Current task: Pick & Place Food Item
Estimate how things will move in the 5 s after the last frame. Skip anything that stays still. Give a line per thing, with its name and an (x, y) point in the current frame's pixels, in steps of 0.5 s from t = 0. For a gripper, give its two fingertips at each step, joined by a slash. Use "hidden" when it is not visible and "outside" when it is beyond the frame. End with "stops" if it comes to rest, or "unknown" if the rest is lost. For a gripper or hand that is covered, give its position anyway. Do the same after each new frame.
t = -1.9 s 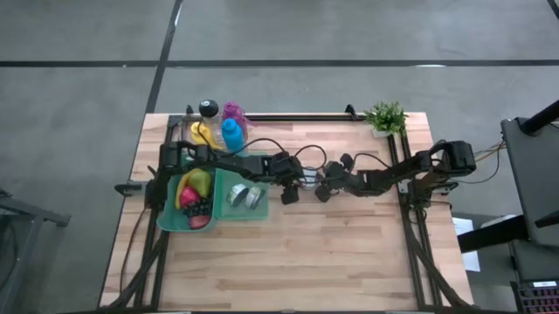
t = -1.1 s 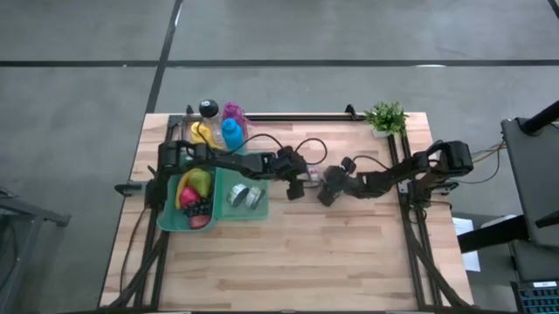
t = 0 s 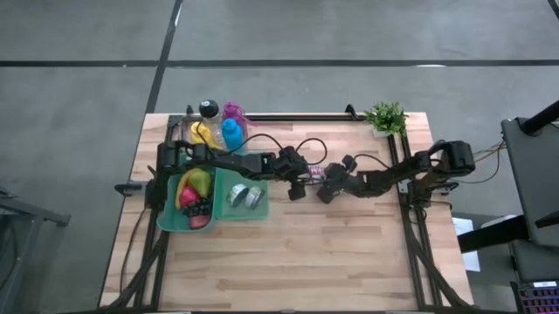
robot's left gripper: (305, 167)/(308, 180) (302, 165)/(305, 179) (298, 157)/(304, 171) (295, 152)/(300, 167) (292, 156)/(297, 170) (293, 156)/(298, 170) (293, 156)/(298, 170) (292, 156)/(297, 171) (292, 156)/(298, 170) (300, 156)/(306, 170) (309, 159)/(318, 170)
robot's right gripper: (319, 176)/(324, 170) (330, 173)/(334, 167) (340, 172)/(345, 166) (348, 169)/(352, 163) (347, 182)/(348, 174) stops

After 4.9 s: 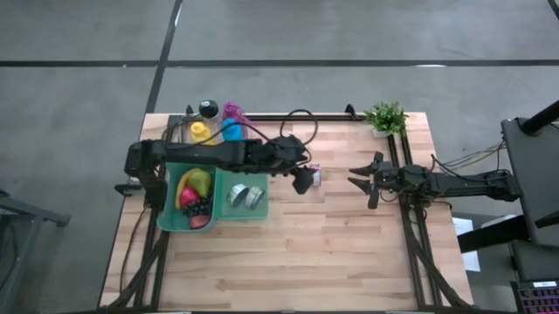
robot's left gripper: (307, 157)/(316, 169) (310, 158)/(321, 167) (310, 162)/(321, 170) (309, 165)/(321, 171) (306, 167)/(319, 170) (314, 179)/(328, 183) (311, 173)/(325, 175) (308, 169)/(322, 172) (307, 175)/(320, 177) (312, 175)/(321, 177) (314, 175)/(320, 177)

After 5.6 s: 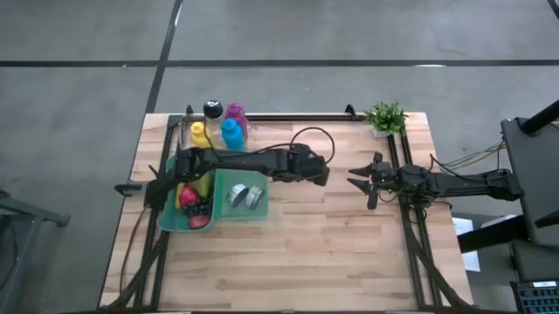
robot's left gripper: (303, 166)/(311, 168) (277, 161)/(285, 163) (260, 158)/(268, 159) (253, 162)/(260, 163) (250, 172)/(257, 172) (250, 173)/(257, 173) (247, 173)/(259, 173) (252, 165)/(265, 166) (253, 155)/(266, 158) (261, 154)/(264, 156) (256, 156)/(256, 156)

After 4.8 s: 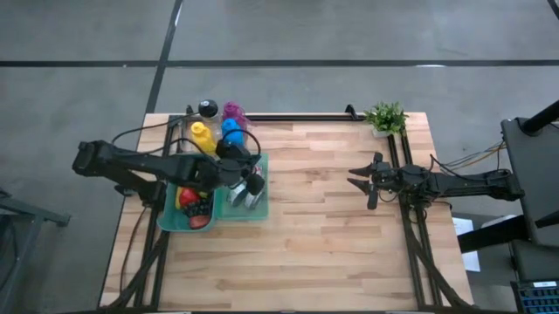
robot's left gripper: (261, 156)/(261, 156) (247, 166)/(247, 166) (225, 180)/(225, 180) (213, 197)/(213, 197) (217, 202)/(217, 202) stops

